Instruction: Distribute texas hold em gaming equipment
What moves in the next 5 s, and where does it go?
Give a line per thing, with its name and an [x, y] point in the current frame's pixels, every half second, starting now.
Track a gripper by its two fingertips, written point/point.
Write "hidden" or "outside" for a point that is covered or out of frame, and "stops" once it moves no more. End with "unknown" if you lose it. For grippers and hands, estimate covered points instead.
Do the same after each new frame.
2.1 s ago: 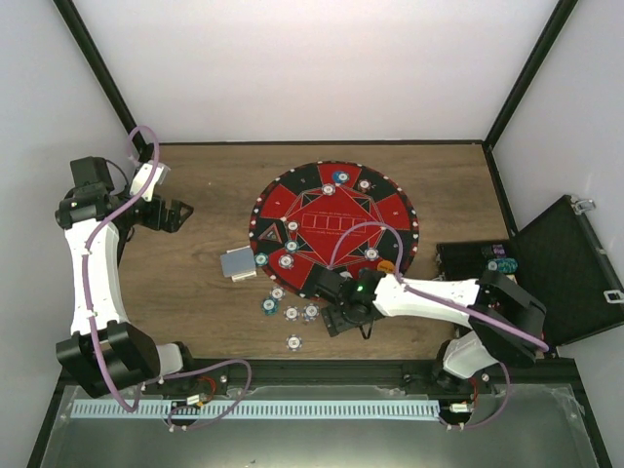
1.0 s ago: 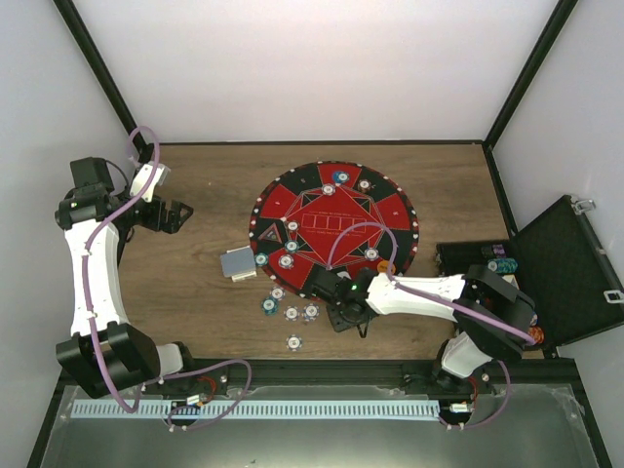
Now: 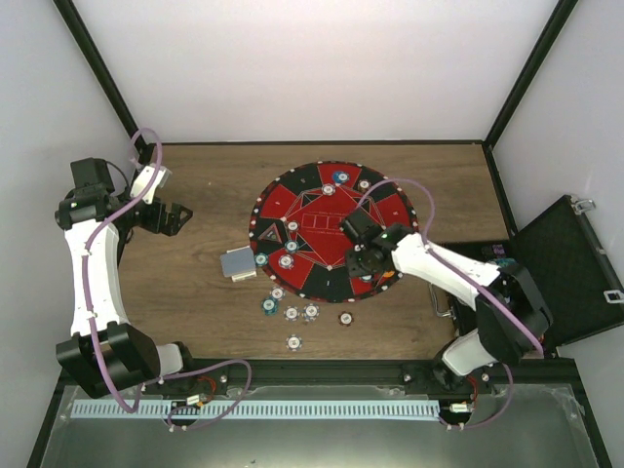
robot's left gripper: [159, 200]/[191, 214] [161, 204]/[192, 219] [169, 222]/[196, 239] [178, 232]/[203, 252] [207, 248]/[223, 277] [214, 250]/[224, 282] [220, 250]/[227, 283] [222, 253]/[228, 285] [225, 251]/[230, 283] stops
robot's right gripper: [352, 266]/[367, 263] [379, 248]/[393, 249] [383, 249]/[397, 250] [378, 237]/[404, 239] [355, 220]/[388, 221] [347, 223]/[379, 224] [345, 224]/[377, 224] [343, 226]/[375, 226] [342, 228]/[372, 228] stops

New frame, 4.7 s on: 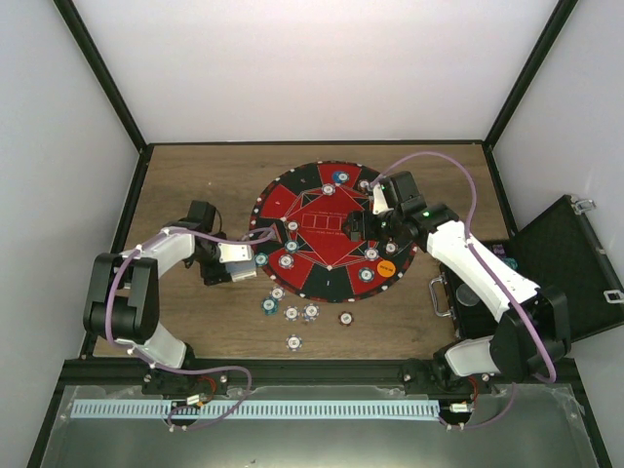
deck of blue-backed cards: [237, 261] [237, 261] [238, 260] [239, 260] [239, 258] [245, 255] [250, 255] stops
blue-backed playing card: [237, 261] [237, 261] [238, 260] [239, 260] [239, 258] [245, 255] [250, 255] stops
robot's left gripper: [226, 251]/[228, 280] [226, 254]/[228, 280] [227, 256]/[229, 277] [227, 256]/[229, 276] [225, 255]/[227, 276] [232, 243]/[233, 265] [238, 248]/[239, 271] [240, 247]/[241, 270] [244, 233]/[247, 272] [253, 241]/[253, 276] [253, 246]/[254, 272]
robot's right gripper: [342, 229]/[370, 228] [342, 229]/[368, 228] [344, 231]/[366, 231] [343, 233]/[363, 233] [333, 229]/[353, 230] [289, 242]/[307, 245] [262, 246]/[275, 251] [249, 252]/[256, 255] [250, 253]/[252, 255] stops

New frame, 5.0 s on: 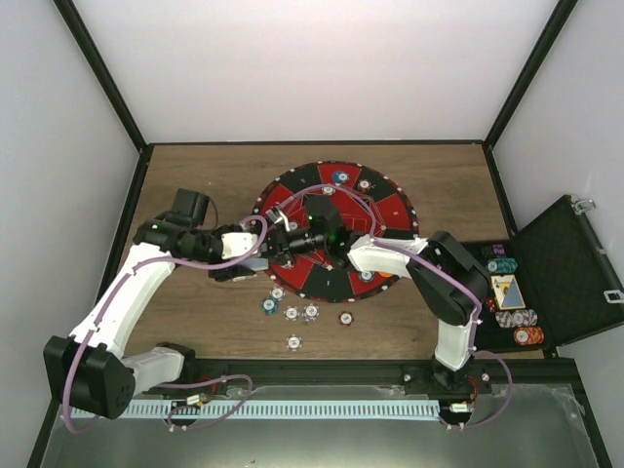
blue-backed playing card: [250, 259] [248, 261] [246, 262] [246, 262] [250, 261] [255, 260] [261, 254] [275, 241] [280, 207] [269, 212] [267, 214]
robot's left gripper: [253, 246]/[254, 272] [252, 248]/[253, 274] [249, 250]/[250, 275] [249, 251]/[250, 276] [249, 250]/[249, 276] [248, 250]/[249, 276] [247, 249]/[248, 274] [246, 247]/[247, 272] [242, 254]/[244, 279] stops
robot's right gripper: [246, 254]/[248, 256] [245, 256]/[248, 259] [243, 255]/[250, 263] [241, 260]/[249, 266] [250, 259]/[257, 265] [260, 256]/[265, 260] [267, 255]/[267, 255] [285, 241]/[285, 241] [293, 205]/[293, 205] [277, 211]/[278, 212] [279, 197]/[294, 200]

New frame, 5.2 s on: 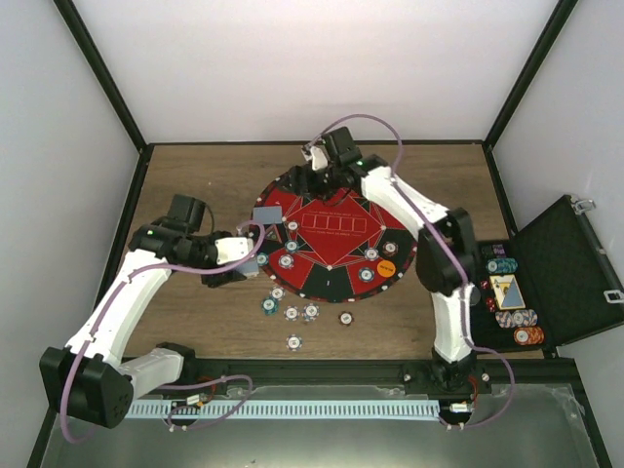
blue-backed playing card: [241, 262] [243, 257] [244, 256] [246, 255] [252, 254] [259, 252] [271, 245] [306, 204] [337, 174] stops
robot's right gripper: [278, 190]/[298, 194] [267, 252]/[283, 257] [243, 257]/[255, 262] [236, 256]/[245, 260] [249, 252]/[255, 256] [257, 249]/[261, 251] [267, 247]/[267, 247] [310, 208]/[310, 208] [340, 160]/[340, 160] [339, 169]/[345, 174] [346, 144]/[365, 151]

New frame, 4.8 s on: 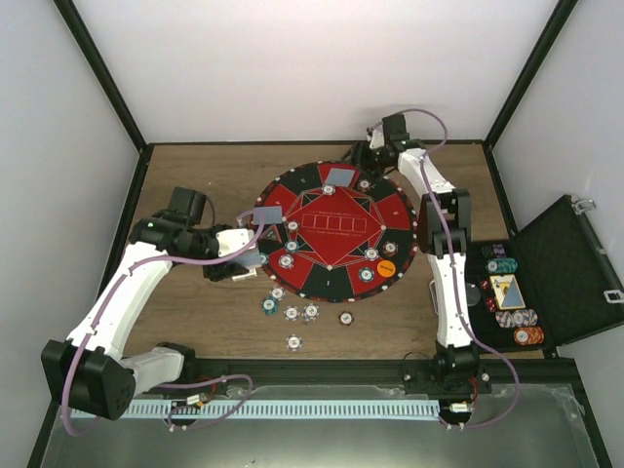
blue-backed playing card: [244, 254] [244, 254] [245, 254] [245, 254] [247, 254] [253, 253] [263, 250] [301, 243] [332, 251] [347, 261] [357, 268]
robot's right gripper: [342, 160]/[357, 168] [336, 156]/[358, 163] [280, 242]/[295, 247] [247, 255]/[262, 260] [240, 254]/[251, 259] [253, 251]/[260, 255] [263, 248]/[265, 249] [301, 240]/[301, 240] [353, 258]/[353, 258] [355, 266]/[358, 267] [363, 241]/[379, 246]

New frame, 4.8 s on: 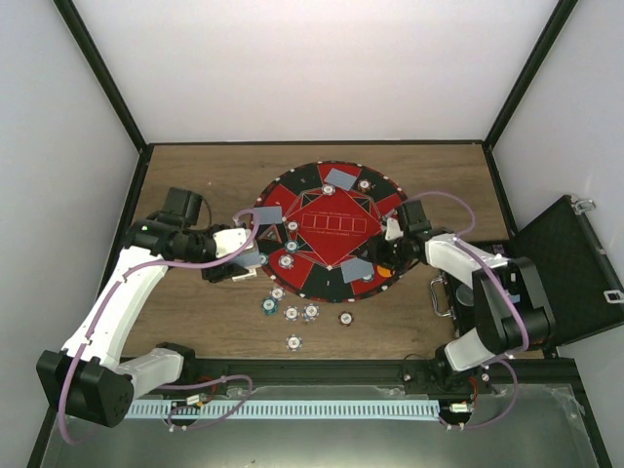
blue-backed playing card: [243, 254] [243, 254] [244, 254] [244, 254] [244, 254] [246, 254] [251, 254] [260, 252] [279, 242] [283, 219] [272, 209]
robot's right gripper: [359, 255]/[371, 259] [331, 229]/[353, 233] [266, 248]/[286, 252] [252, 253]/[268, 258] [230, 263]/[244, 268] [237, 261]/[246, 265] [249, 257]/[255, 259] [259, 254]/[263, 255] [276, 246]/[276, 246] [284, 209]/[284, 209] [270, 209]/[276, 212]

